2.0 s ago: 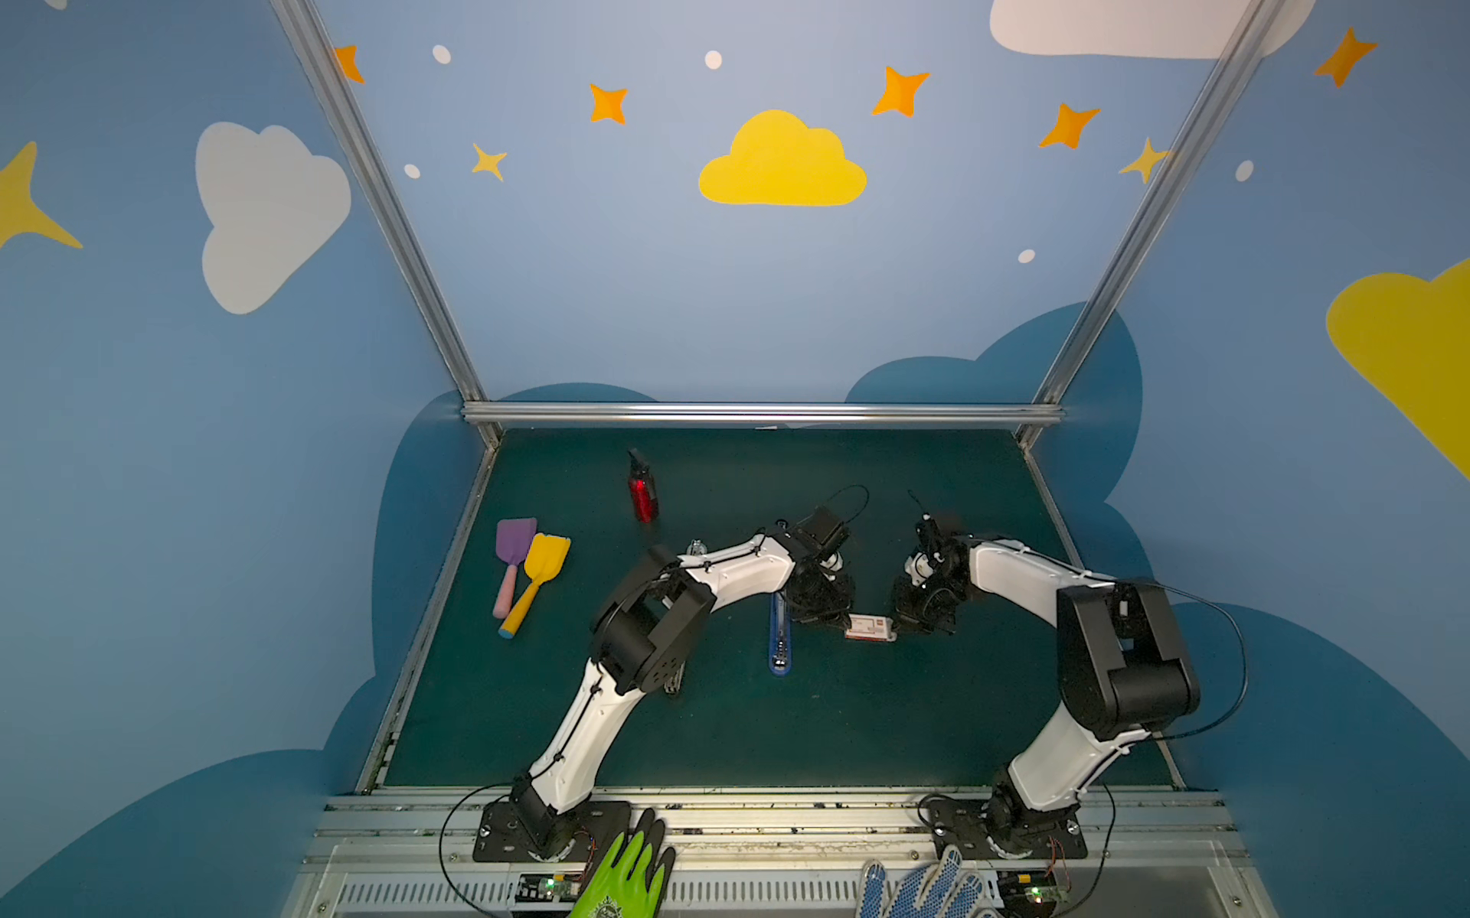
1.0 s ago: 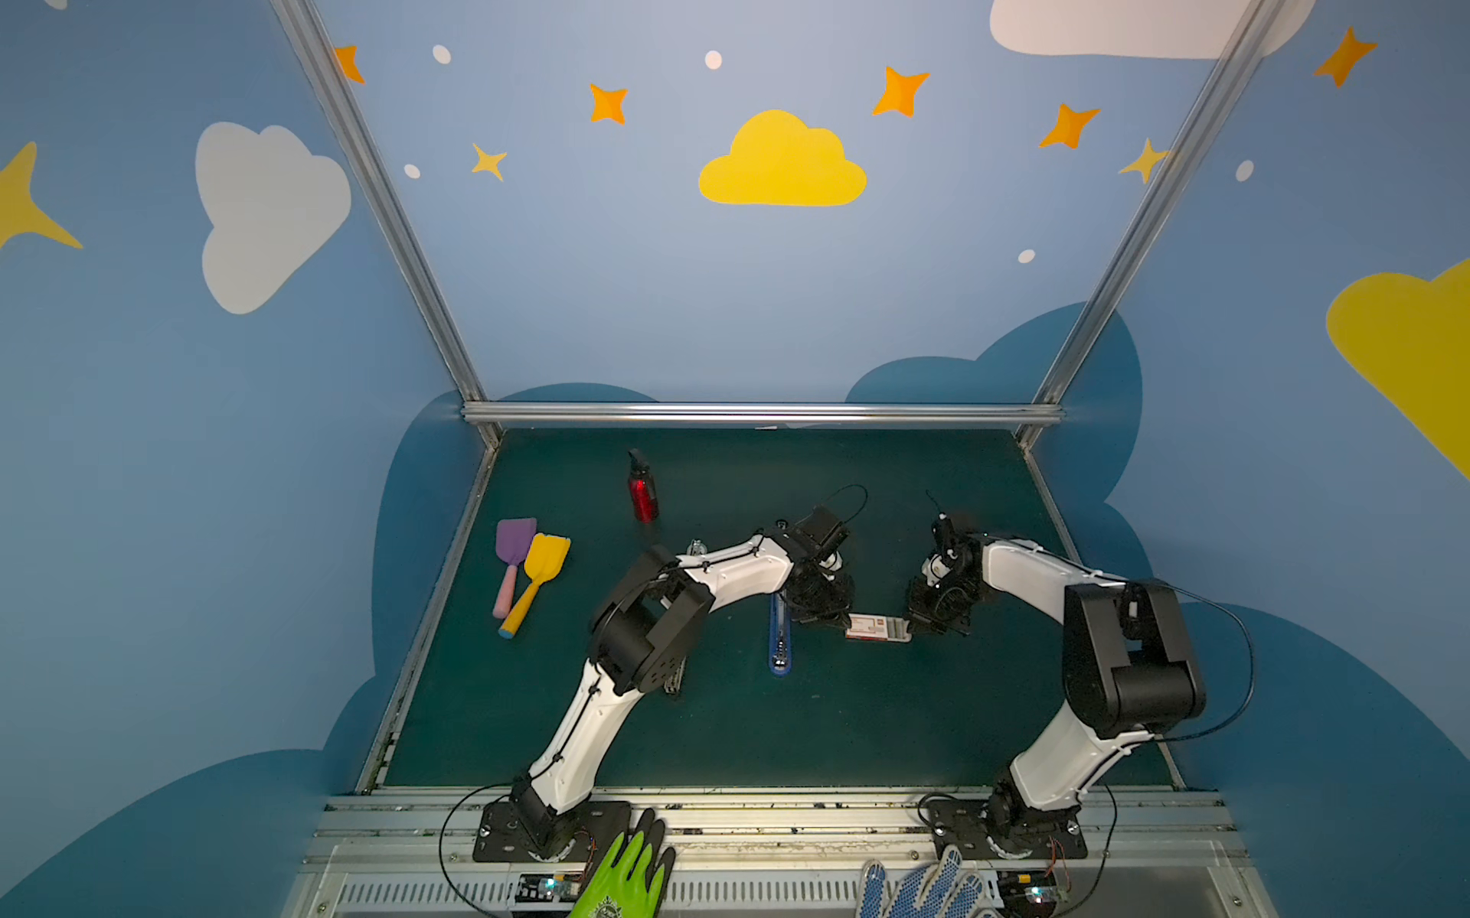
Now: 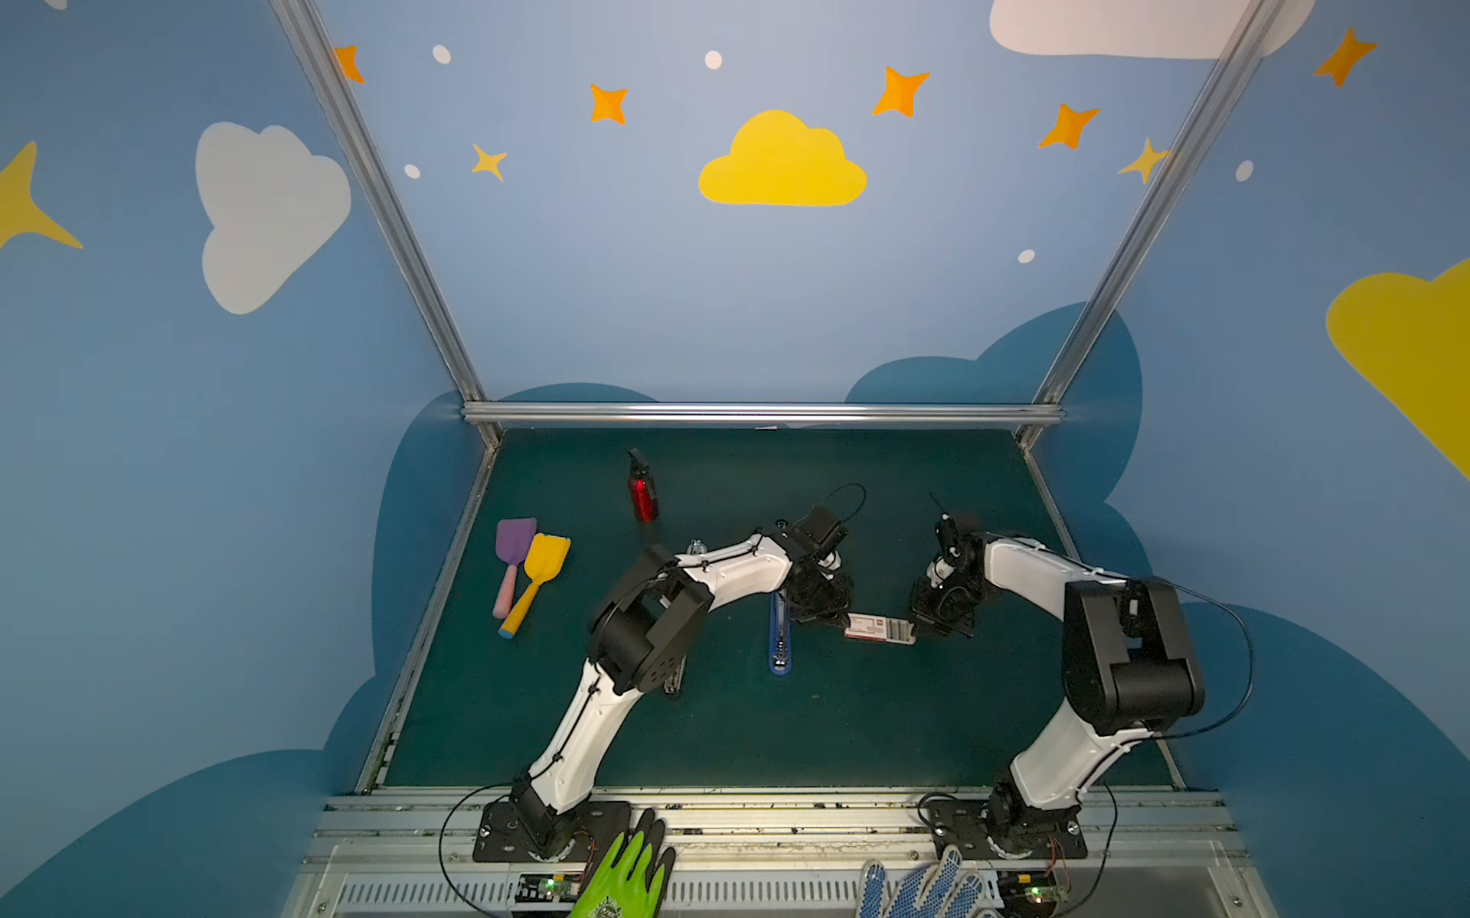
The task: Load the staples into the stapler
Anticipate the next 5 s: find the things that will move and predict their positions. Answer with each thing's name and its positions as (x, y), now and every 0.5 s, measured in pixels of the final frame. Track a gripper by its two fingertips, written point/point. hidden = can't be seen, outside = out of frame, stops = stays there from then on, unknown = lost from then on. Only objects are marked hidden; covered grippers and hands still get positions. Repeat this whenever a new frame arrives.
silver staple strip: (905, 631) (905, 631) (905, 631) (905, 631) (905, 631) (905, 631) (905, 631) (905, 631) (904, 627) (889, 601) (840, 561)
left gripper: (855, 610)/(848, 627) (855, 605)/(848, 619) (855, 599)/(849, 612) (850, 596)/(846, 609) (830, 605)/(824, 623) (817, 610)/(808, 631) (808, 614)/(799, 635) (806, 615)/(797, 636) (804, 614)/(795, 634) (791, 599)/(785, 619) (781, 561)/(777, 574)
right gripper: (910, 617)/(914, 627) (912, 614)/(917, 623) (914, 611)/(921, 620) (915, 609)/(922, 618) (908, 613)/(915, 623) (903, 622)/(910, 631) (904, 626)/(911, 635) (905, 627)/(910, 636) (904, 622)/(908, 630) (890, 596)/(892, 605) (843, 556)/(845, 565)

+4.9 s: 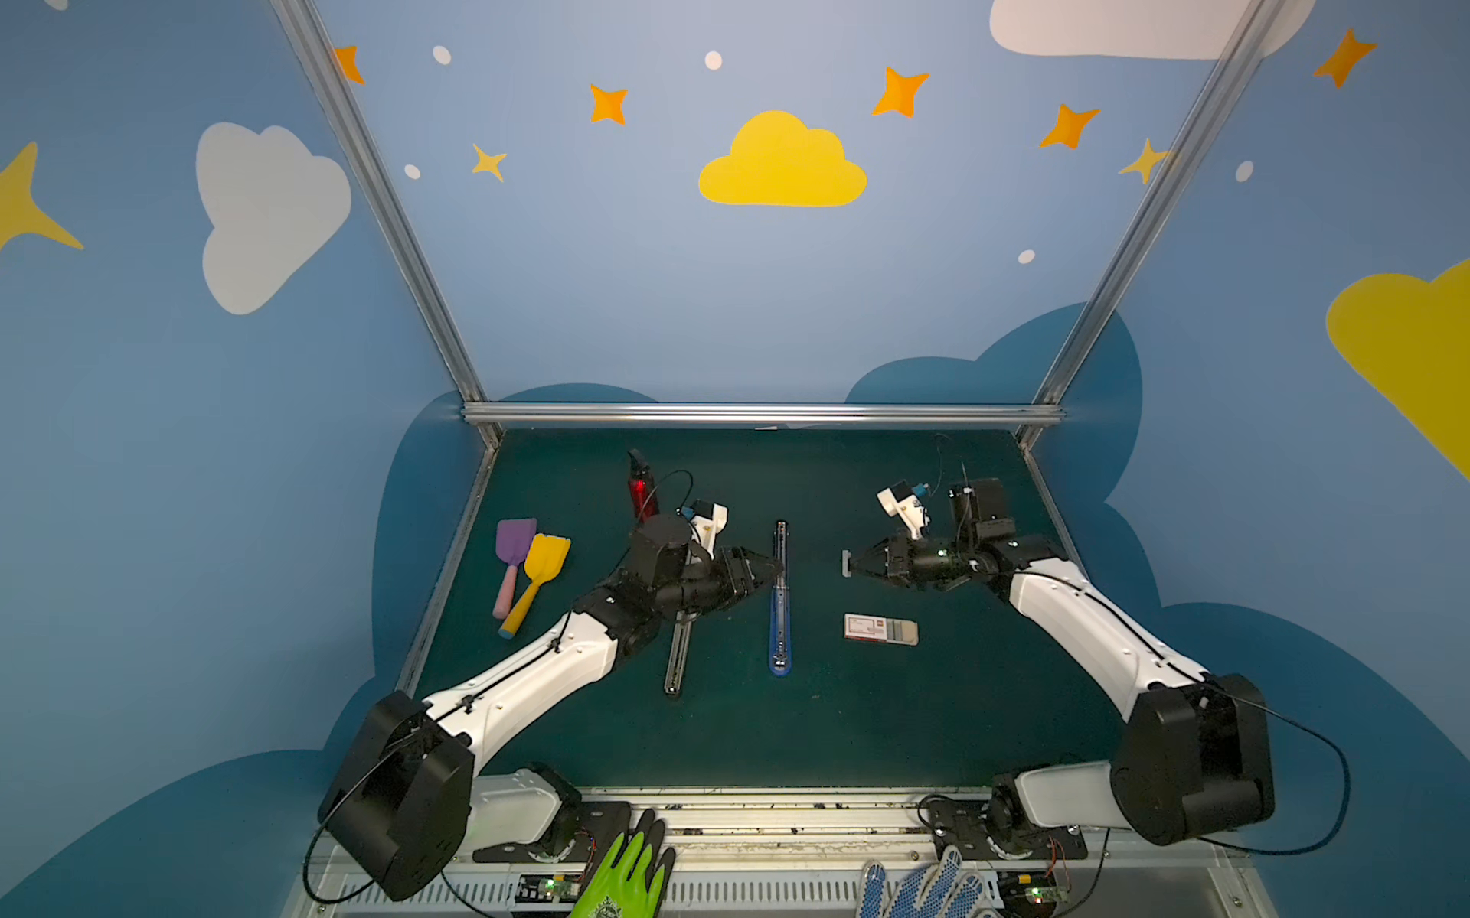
silver staple strip: (845, 562) (819, 556) (804, 560) (800, 563) (799, 562) (799, 562) (799, 562) (798, 564) (782, 571) (768, 586) (762, 589)
left gripper: (779, 565)/(774, 578) (790, 545)/(787, 555) (795, 537)/(792, 546) (796, 538)/(794, 548) (797, 539)/(792, 557) (797, 542)/(792, 562) (797, 545)/(794, 557) (795, 546)/(793, 555) (780, 556)/(777, 564) (768, 573)/(765, 579) (763, 578)/(759, 584)
right gripper: (848, 558)/(850, 567) (823, 549)/(824, 559) (809, 553)/(810, 562) (805, 556)/(807, 565) (804, 555)/(806, 565) (804, 555)/(806, 565) (802, 554)/(806, 565) (807, 548)/(808, 560) (815, 570)/(817, 580) (805, 618)/(809, 627) (785, 624)/(788, 633)

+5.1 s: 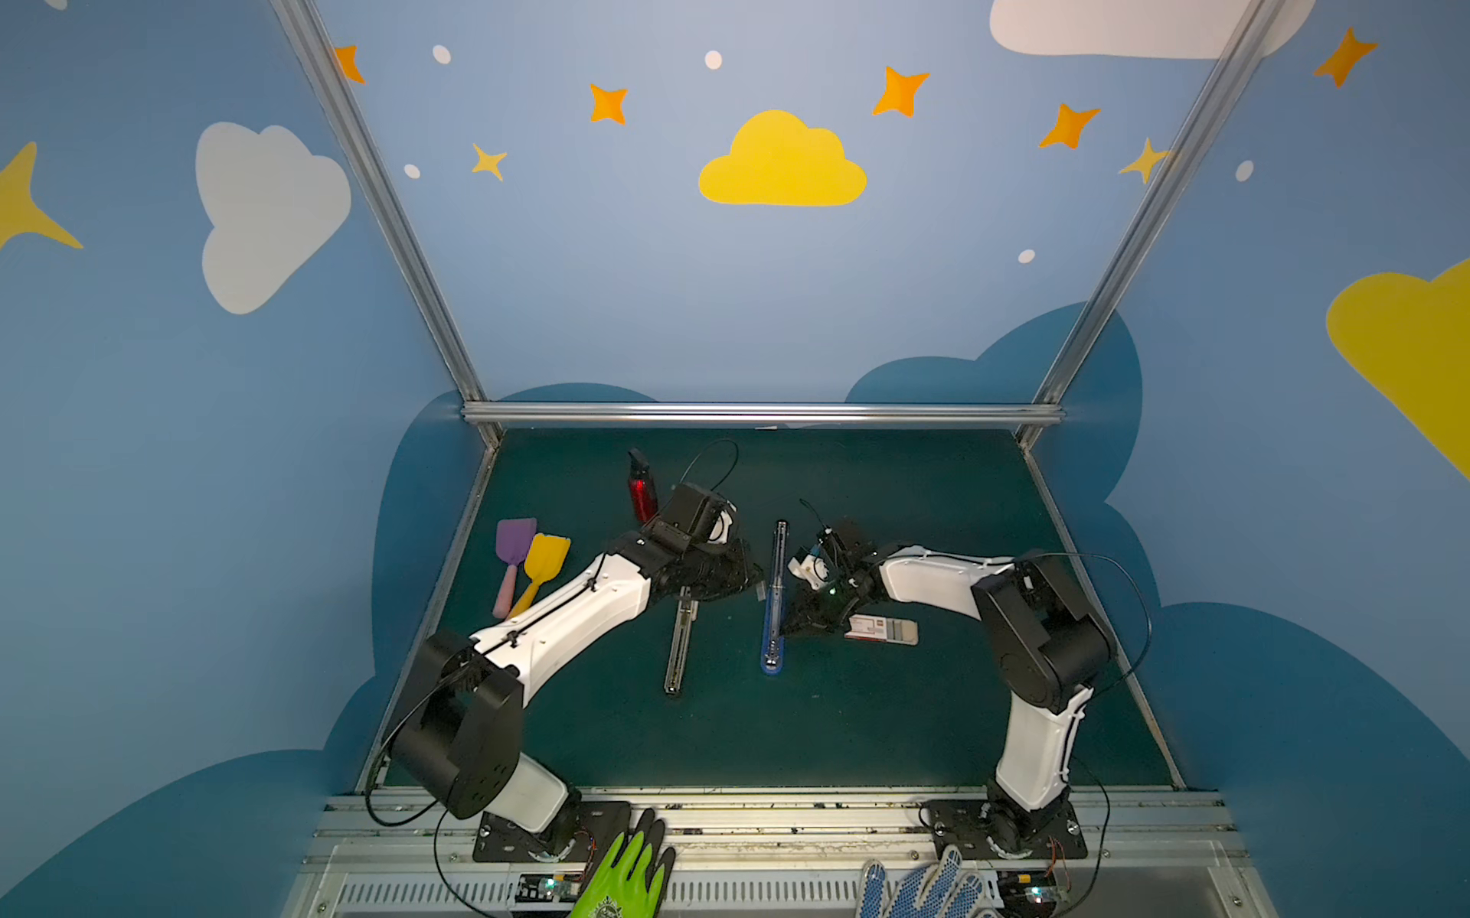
left gripper: (763, 578)/(758, 585) (774, 583)/(767, 588) (783, 588)/(774, 590) (783, 583)/(774, 585) (783, 586)/(774, 587) (783, 585)/(774, 587) (783, 591)/(774, 591) (783, 598)/(774, 598) (781, 603)/(772, 603) (781, 600)/(772, 600) (781, 586)/(772, 586)
right gripper: (781, 624)/(783, 633) (818, 624)/(820, 633) (827, 617)/(829, 627) (829, 615)/(831, 624) stops

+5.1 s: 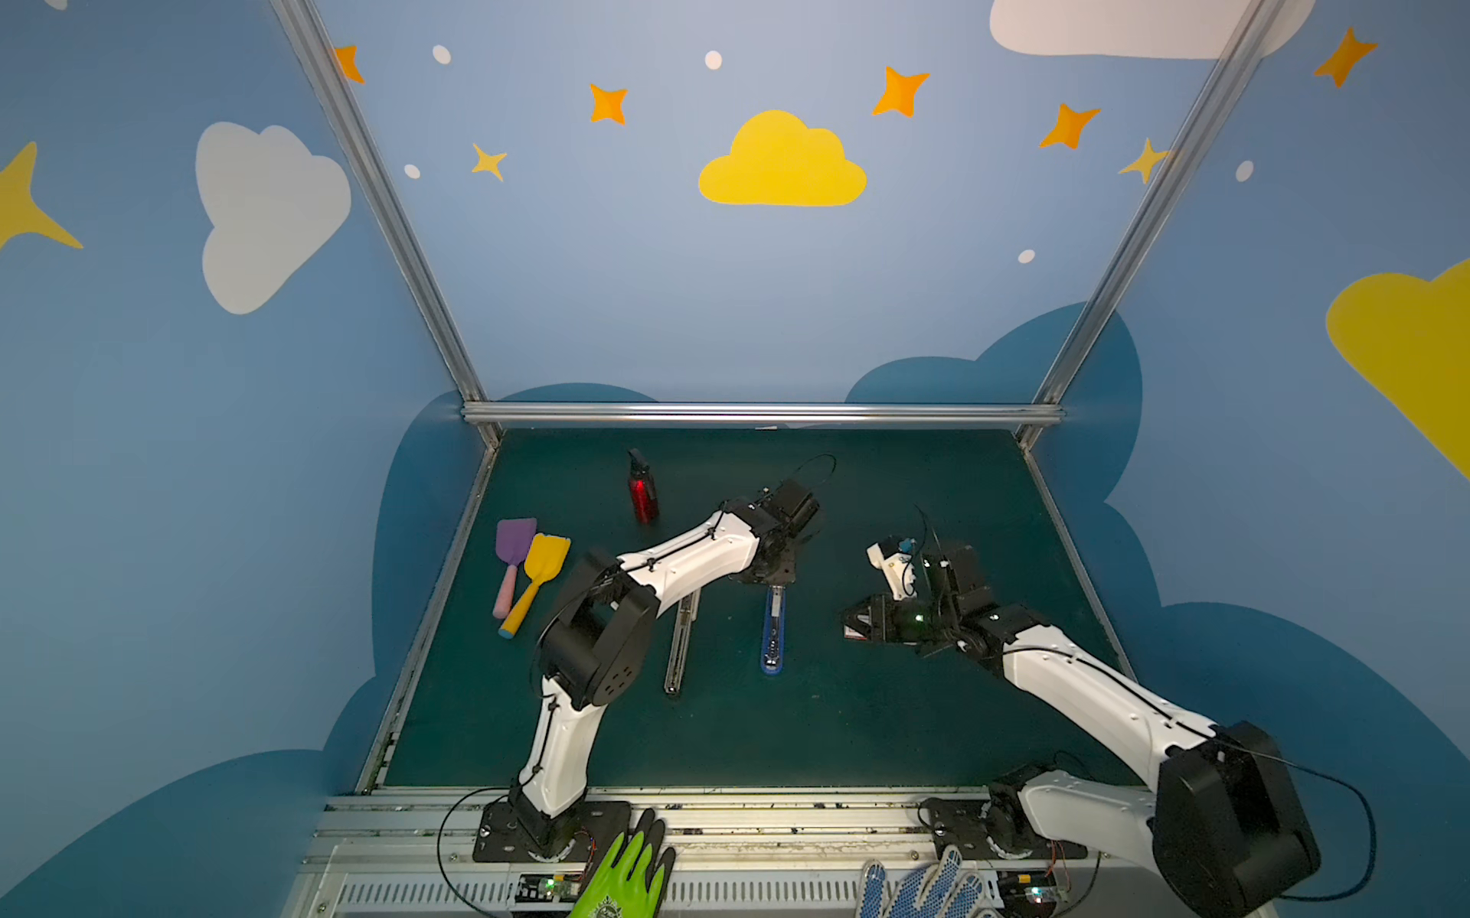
left gripper: (781, 583)/(772, 583) (781, 588)/(774, 588) (781, 593)/(774, 593) (780, 598)/(774, 598) (779, 605)/(772, 605) (778, 613)/(771, 613) (776, 625)/(768, 625) (776, 642)/(762, 641) (776, 659)/(756, 656) (769, 627)/(744, 620) (788, 576)/(765, 569)

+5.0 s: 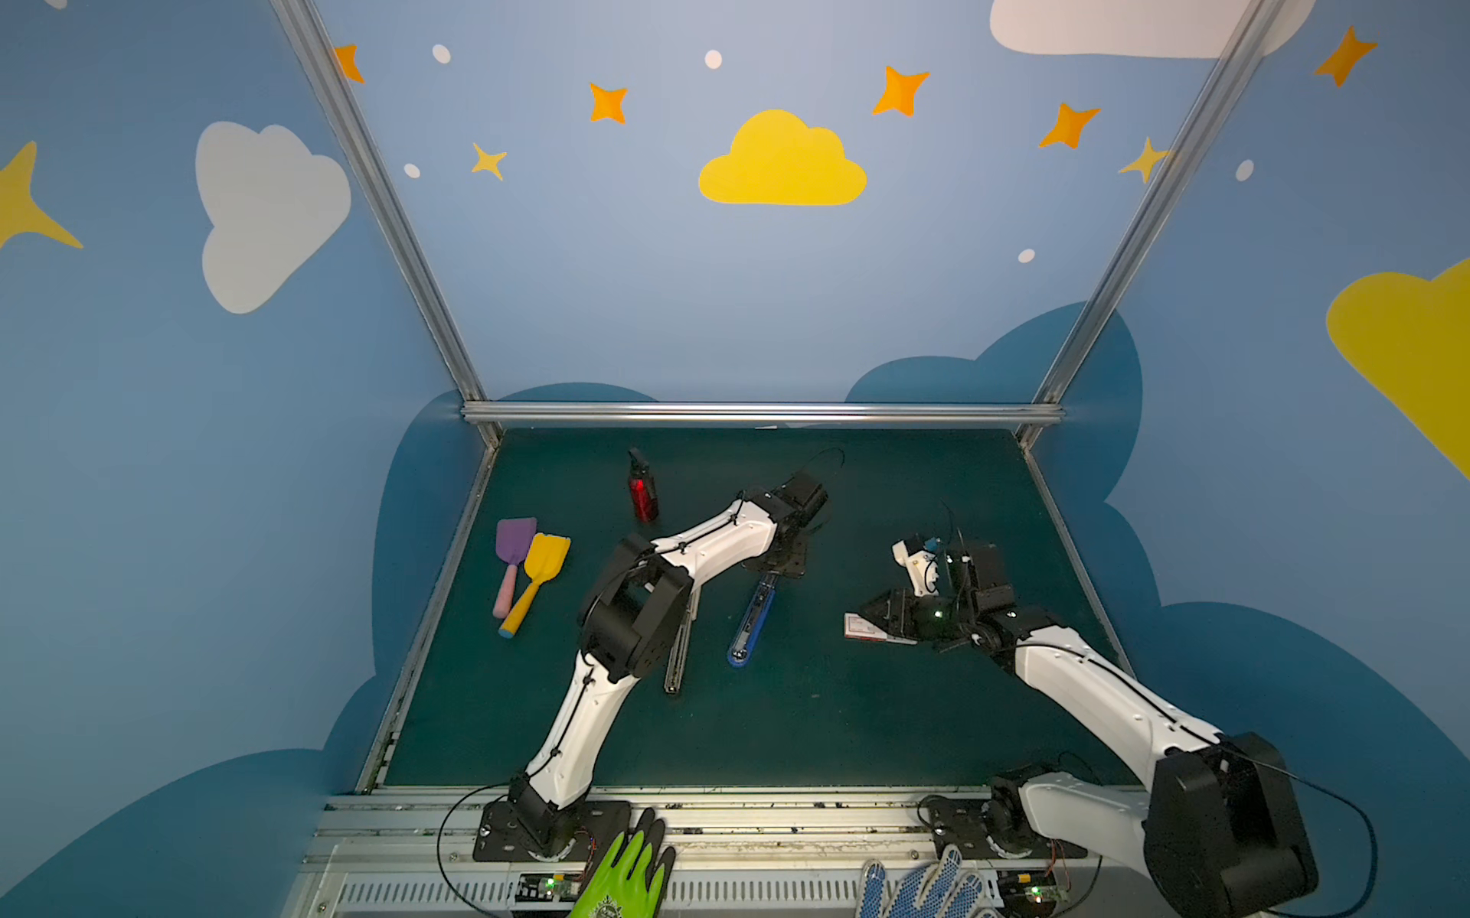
blue stapler: (767, 592) (774, 594) (799, 615) stops
left gripper: (788, 576)/(765, 569) (795, 574)/(776, 567) (818, 590)/(802, 583) (819, 599)/(804, 592) (820, 608)/(806, 601) (822, 608)/(808, 601) (822, 606)/(808, 599) (802, 620)/(788, 615) (792, 640)/(780, 636) (783, 661)/(772, 656) (774, 682)/(765, 677)
right gripper: (859, 606)/(861, 615) (859, 606)/(861, 615) (873, 594)/(875, 604) (866, 574)/(869, 585) (859, 553)/(864, 567) (850, 549)/(855, 565) (845, 546)/(850, 560) stops

